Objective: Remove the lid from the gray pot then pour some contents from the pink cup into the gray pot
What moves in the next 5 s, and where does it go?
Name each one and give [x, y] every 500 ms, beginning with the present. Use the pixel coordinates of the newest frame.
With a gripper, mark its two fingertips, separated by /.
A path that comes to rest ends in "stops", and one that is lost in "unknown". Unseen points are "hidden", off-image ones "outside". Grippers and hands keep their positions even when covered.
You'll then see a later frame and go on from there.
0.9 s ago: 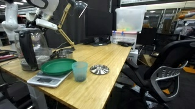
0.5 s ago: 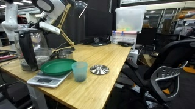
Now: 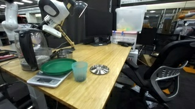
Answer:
pink translucent cup: [35, 38] [36, 38] [36, 38] [37, 38] [36, 39] [33, 43] [22, 48] [13, 52] [11, 53] [13, 55] [15, 56]
robot gripper: [33, 34]/[35, 35] [34, 33]/[36, 35] [35, 33]/[36, 34] [35, 33]/[37, 34] [35, 34]/[36, 35] [31, 38]/[33, 39] [20, 43]/[22, 44] [10, 47]/[11, 49] [8, 49]/[10, 50] [12, 51]/[14, 52] [15, 52]/[17, 54]

